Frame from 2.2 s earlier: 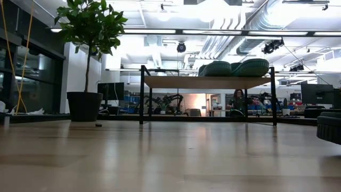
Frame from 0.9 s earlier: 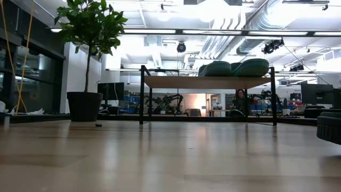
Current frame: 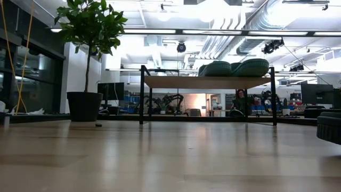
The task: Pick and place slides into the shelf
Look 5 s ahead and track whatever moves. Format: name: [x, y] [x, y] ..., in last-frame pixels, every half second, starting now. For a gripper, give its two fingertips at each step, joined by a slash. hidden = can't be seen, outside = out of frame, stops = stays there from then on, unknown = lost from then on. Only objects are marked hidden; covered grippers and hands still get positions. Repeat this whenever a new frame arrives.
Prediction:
black slide sandal: hidden [165, 1] [164, 13] [163, 26] [162, 37] [161, 46] [160, 52] [159, 55] [159, 59] [159, 61] [159, 64]
robot's left gripper: outside outside outside [158, 16]/[158, 20] [159, 36]/[159, 39] [157, 47]/[157, 49] [159, 51]/[160, 54] [159, 57]/[159, 60] [158, 57]/[158, 60] [157, 62]/[157, 65] [159, 62]/[158, 72]
robot's right gripper: outside outside [227, 4]/outside [224, 5]/outside stops

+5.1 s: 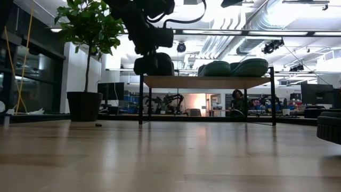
robot's left gripper: [158, 62]/[157, 73] [157, 60]/[157, 74] [162, 70]/[161, 81] [163, 69]/[163, 80] [169, 57]/[169, 68] [169, 51]/[169, 62] [165, 55]/[166, 66] [175, 45]/[174, 56] [167, 13]/[170, 23] outside/[166, 7] outside
robot's right gripper: [223, 7]/[226, 2] [223, 8]/[226, 2] [223, 8]/[226, 3] [223, 8]/[226, 3] [223, 9]/[226, 4] [223, 9]/[226, 4] [223, 9]/[226, 4] [223, 9]/[226, 4] [225, 12]/[227, 8] [229, 18]/[230, 15] [240, 24]/[240, 26]

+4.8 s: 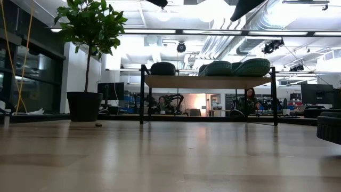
robot's left gripper: [165, 1]/[168, 6] [169, 3]/outside outside outside outside [154, 0]/outside [150, 6]/[142, 1] [143, 12]/[136, 12] stops
robot's right gripper: [232, 21]/[232, 19] [254, 18]/[254, 24] [300, 5]/[299, 19] outside/[337, 2] outside outside/[325, 17] outside outside outside outside outside

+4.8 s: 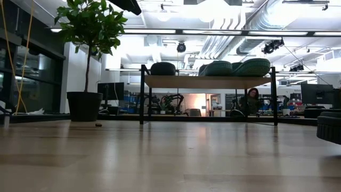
black slide sandal: [337, 128] [337, 128] [337, 128] [337, 128] [339, 127] [340, 127] hidden hidden hidden [322, 56] [295, 47]
robot's left gripper: [142, 12]/[136, 11] [142, 12]/[136, 11] [142, 12]/[136, 11] [142, 13]/[136, 11] [142, 13]/[136, 11] [142, 13]/[136, 11] [142, 13]/[136, 11] [142, 13]/[136, 11] [145, 9]/[139, 8] outside outside
robot's right gripper: outside outside outside outside outside outside outside outside outside outside [305, 55]/[305, 55]

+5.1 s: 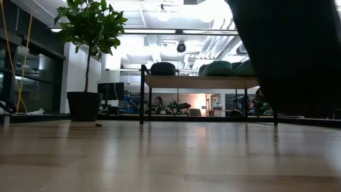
black slide sandal: [288, 45] [253, 32] [218, 20] [209, 17] [199, 17] [185, 16] [178, 15] [173, 14] stops
robot's right gripper: [293, 49]/[293, 49] [261, 45]/[261, 45] [215, 4]/[215, 4] [213, 8]/[213, 8] [200, 6]/[200, 6] [189, 3]/[189, 3] [180, 4]/[180, 4] [179, 5]/[179, 5] [175, 3]/[175, 3] stops

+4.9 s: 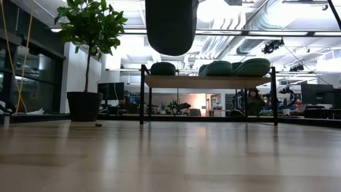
black slide sandal: [171, 14] [168, 14] [166, 15] [165, 17] [163, 22] [159, 25] [148, 13] [154, 11] [172, 16] [183, 19] [187, 24]
robot's left gripper: outside outside outside outside outside outside outside outside [183, 6]/[181, 11] [194, 11]/[194, 15] [196, 16]/[196, 20]
robot's right gripper: [176, 3]/[176, 3] [172, 0]/[172, 0] outside outside [173, 9]/[174, 12] [172, 2]/[176, 9] outside outside outside outside outside

